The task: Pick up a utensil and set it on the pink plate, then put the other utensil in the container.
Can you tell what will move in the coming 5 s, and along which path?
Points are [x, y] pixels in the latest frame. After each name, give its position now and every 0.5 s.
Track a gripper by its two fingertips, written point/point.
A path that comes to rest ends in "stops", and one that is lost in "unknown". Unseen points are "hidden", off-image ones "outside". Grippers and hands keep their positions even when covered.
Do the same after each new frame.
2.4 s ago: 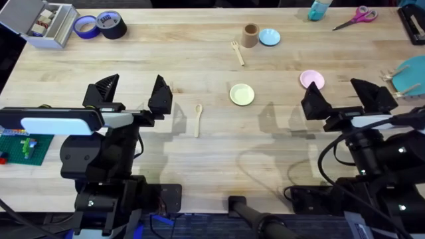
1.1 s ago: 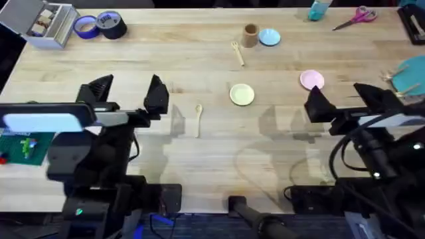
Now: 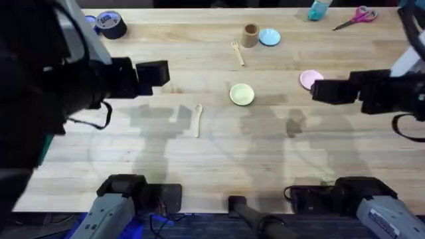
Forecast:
robot's left gripper: [118, 69]/[157, 68] [135, 70]/[170, 68] stops
robot's right gripper: [314, 87]/[350, 85] [305, 90]/[336, 91] [303, 66]/[333, 72] [265, 30]/[300, 29] [236, 25]/[267, 24] [234, 32]/[264, 32] [233, 42]/[261, 42] [226, 50]/[252, 48] [225, 54]/[250, 53] [227, 55]/[249, 54] [235, 56]/[243, 55]

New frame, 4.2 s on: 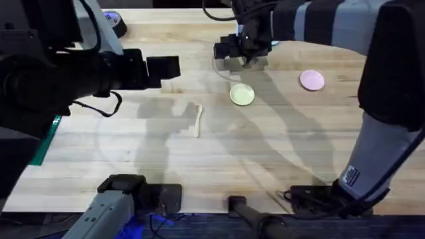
wooden fork: [238, 53] [238, 53] [239, 53] [239, 52] [237, 44] [248, 31] [288, 32] [336, 39] [343, 51] [333, 67] [324, 73]
robot's right gripper: [225, 55]/[250, 54] [229, 55]/[247, 54] [237, 56]/[240, 55] [238, 55]/[239, 55] [235, 46]/[235, 46] [245, 22]/[245, 22] [289, 32]/[289, 32] [341, 38]/[342, 38] [343, 55]/[343, 55] [334, 70]/[334, 70] [324, 74]/[324, 74]

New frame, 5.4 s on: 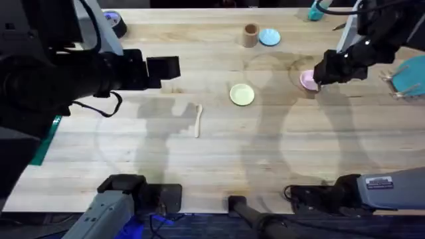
wooden fork: [319, 78] [314, 80] [312, 81] stops
robot's left gripper: [135, 68]/[171, 66] [135, 68]/[171, 66] [136, 69]/[171, 68] [136, 70]/[171, 68] [136, 70]/[171, 68] [136, 70]/[171, 68] [136, 70]/[171, 68] [136, 70]/[171, 68] [136, 71]/[171, 69] [150, 78]/[184, 77] [165, 96]/[199, 94]
robot's right gripper: [319, 80]/[320, 80] [316, 84]/[316, 84] [312, 84]/[312, 84] [311, 83]/[314, 84] [310, 85]/[315, 85] [308, 79]/[321, 80] [306, 70]/[338, 73] [303, 72]/[332, 69] [304, 93]/[329, 81] [318, 100]/[347, 83] [319, 102]/[348, 85]

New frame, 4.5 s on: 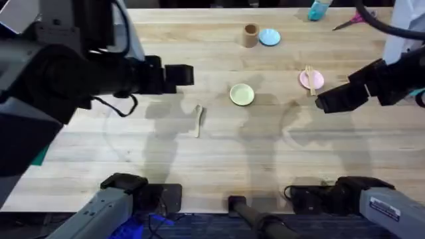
robot's left gripper: [150, 78]/[184, 77] [165, 96]/[199, 94] [172, 105]/[204, 105] [180, 103]/[211, 103] [181, 108]/[212, 109] [185, 116]/[214, 117] [185, 118]/[214, 118] [184, 119]/[213, 120] [187, 119]/[211, 120] [199, 120]/[204, 120] [200, 120]/[204, 120]

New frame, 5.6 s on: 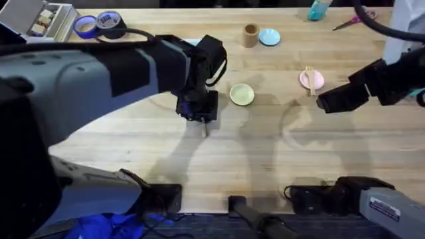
wooden spoon: [203, 119] [203, 105] [201, 76] [203, 48] [205, 26] hidden hidden hidden hidden hidden hidden
robot's left gripper: [201, 119]/[204, 119] [200, 108]/[202, 108] [200, 82]/[200, 82] [202, 52]/[202, 52] [212, 12]/[212, 12] [223, 2]/[223, 2] outside outside outside outside outside
robot's right gripper: [319, 100]/[348, 83] [319, 99]/[348, 82] [319, 97]/[348, 80] [319, 98]/[348, 81] [316, 87]/[347, 70] [324, 56]/[344, 49] [317, 35]/[328, 25] [297, 30]/[308, 9] stops

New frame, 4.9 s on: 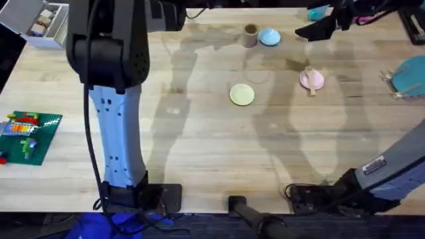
wooden spoon: hidden [250, 2] [253, 9] [254, 12] [255, 15] [254, 15] [254, 17] [254, 21] [254, 22] stops
robot's left gripper: outside outside [254, 4]/[254, 4] [256, 7]/[256, 7] [256, 14]/[256, 14] [255, 12]/[255, 12] [254, 17]/[254, 17] [253, 21]/[253, 21] [251, 19]/[255, 24] [249, 8]/[258, 23] [235, 1]/[247, 9]

